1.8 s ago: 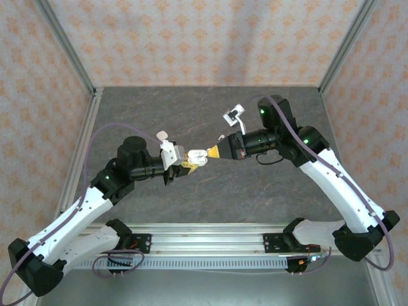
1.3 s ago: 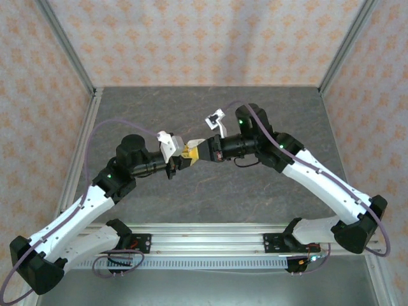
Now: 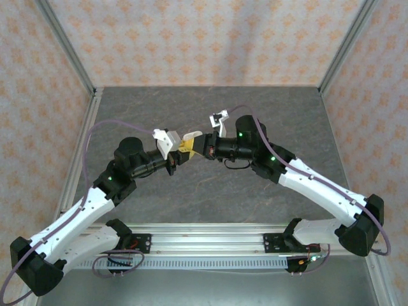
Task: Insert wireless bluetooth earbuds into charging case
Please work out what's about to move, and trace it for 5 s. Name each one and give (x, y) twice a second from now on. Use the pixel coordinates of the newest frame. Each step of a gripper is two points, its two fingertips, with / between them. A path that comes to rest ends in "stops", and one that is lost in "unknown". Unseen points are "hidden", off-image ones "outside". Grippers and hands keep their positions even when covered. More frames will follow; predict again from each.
white earbud charging case: (193, 139) (191, 139) (191, 140) (191, 140) (191, 140) (190, 140) (190, 139) (189, 139) (189, 138) (187, 137) (185, 134)
white earbud: hidden hidden hidden hidden (188, 143) (188, 143) (186, 142) (186, 142) (185, 141) (183, 140) (181, 138)
robot's left gripper: (192, 143)/(193, 146) (191, 143)/(192, 145) (190, 145)/(192, 147) (190, 145)/(192, 147) (190, 145)/(192, 147) (190, 145)/(192, 147) (190, 145)/(191, 147) (189, 145)/(191, 147) (189, 144)/(190, 146) (188, 142)/(189, 144) (183, 137)/(185, 139)
robot's right gripper: (187, 147)/(187, 147) (187, 146)/(187, 146) (188, 147)/(190, 148) (190, 146)/(192, 147) (192, 145)/(193, 145) (192, 144)/(192, 144) (189, 141)/(189, 141) (187, 139)/(187, 139) (189, 138)/(189, 138) (189, 135)/(190, 136) (187, 134)/(188, 134)

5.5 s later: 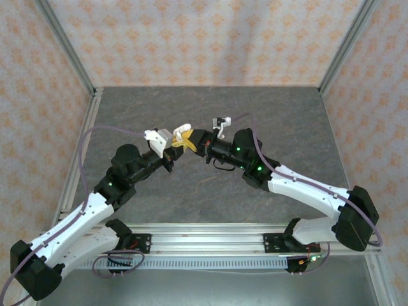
white earbud charging case: (183, 132) (182, 132) (182, 132) (182, 133) (182, 134) (181, 136) (181, 137) (183, 140) (192, 148) (196, 151) (199, 152)
white earbud: (179, 137) (180, 137) (179, 137) (179, 138) hidden (178, 141) (178, 141) (180, 144) (189, 152) hidden hidden
robot's left gripper: (183, 137)/(185, 139) (182, 137)/(184, 139) (181, 138)/(183, 140) (181, 139)/(183, 140) (182, 140)/(184, 142) (180, 141)/(182, 143) (181, 142)/(183, 144) (182, 144)/(183, 145) (190, 154)/(191, 156) (196, 154)/(197, 156) (199, 150)/(200, 153)
robot's right gripper: (183, 137)/(183, 137) (185, 139)/(185, 139) (184, 136)/(186, 139) (193, 136)/(194, 136) (177, 149)/(177, 149) (180, 148)/(180, 148) (183, 145)/(183, 145) (184, 145)/(184, 145) (203, 125)/(210, 126) (192, 137)/(193, 137) (193, 143)/(194, 143)

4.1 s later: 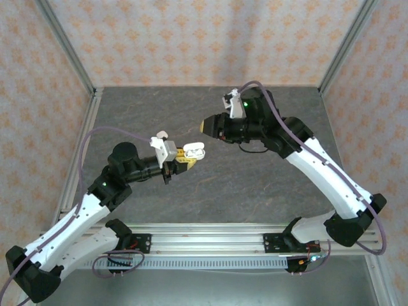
white earbud: (191, 154) hidden hidden hidden hidden hidden hidden (196, 147) (195, 147) (193, 148) hidden
robot's left gripper: (193, 154)/(194, 157) (197, 154)/(198, 156) (199, 150)/(200, 152) (201, 153)/(202, 155) (202, 150)/(203, 152) (202, 150)/(203, 152) (201, 149)/(202, 151) (199, 149)/(200, 151) (197, 149)/(198, 151) (197, 151)/(198, 153) (195, 148)/(196, 150)
robot's right gripper: (200, 131)/(206, 131) (191, 137)/(193, 137) (195, 146)/(195, 146) (198, 151)/(198, 151) (201, 148)/(203, 147) (208, 147)/(215, 143) (203, 152)/(212, 147) (204, 140)/(214, 135) (212, 141)/(221, 138) (197, 157)/(201, 154) (192, 148)/(199, 145)

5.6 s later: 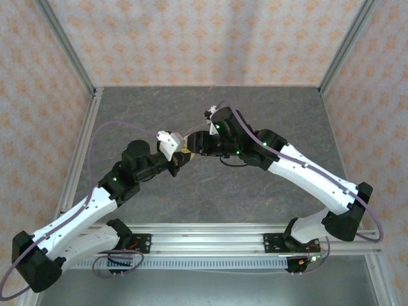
robot's right gripper: (187, 145)/(195, 144) (188, 145)/(193, 145) (190, 146)/(190, 146) (191, 145)/(191, 145) (189, 145)/(195, 145) (187, 146)/(195, 147) (187, 149)/(196, 149) (186, 149)/(193, 150) (186, 148)/(189, 148) (186, 147)/(187, 147) (189, 144)/(190, 144)

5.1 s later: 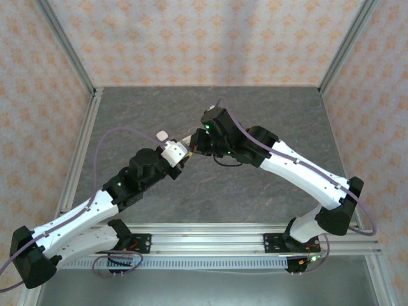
white earbud charging case: (188, 142) (188, 142) (188, 143) (191, 150) hidden hidden (198, 161) stops
robot's left gripper: (186, 147)/(188, 149) (187, 147)/(188, 149) (186, 148)/(187, 150) (187, 155)/(188, 157) (189, 165)/(190, 167) (191, 165)/(191, 167) (193, 162)/(194, 164) (197, 165)/(198, 168) stops
robot's right gripper: (191, 144)/(191, 144) (186, 150)/(193, 151) (188, 150)/(188, 150) (192, 154)/(192, 154) (219, 160)/(219, 160) (229, 165)/(229, 165) (206, 158)/(212, 158) (201, 159)/(205, 157) (203, 165)/(208, 163) (200, 166)/(205, 164) (203, 163)/(204, 163)

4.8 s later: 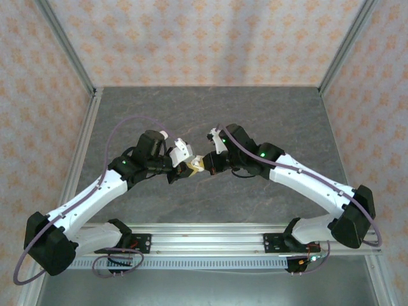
white earbud charging case: (198, 163) (198, 162) (194, 160) (190, 158) (190, 156) (190, 155) (189, 156) (187, 158) (187, 159) (190, 159) (193, 158)
white earbud: (198, 162) (200, 161) (217, 169) (234, 177) (232, 183) (229, 184) stops
robot's left gripper: (195, 166)/(196, 168) (196, 165)/(197, 167) (189, 164)/(190, 166) (186, 161)/(187, 163) (187, 158)/(188, 160) (188, 158)/(189, 160) (187, 157)/(188, 159) (186, 159)/(187, 161) (185, 158)/(186, 160) (188, 159)/(189, 161) (190, 162)/(191, 164)
robot's right gripper: (202, 164)/(203, 164) (204, 158)/(205, 158) (227, 154)/(227, 154) (235, 172)/(241, 173) (221, 151)/(229, 153) (186, 158)/(195, 158) (184, 157)/(192, 157) (187, 157)/(189, 157) (189, 156)/(189, 156) (192, 153)/(192, 153) (197, 148)/(197, 147)

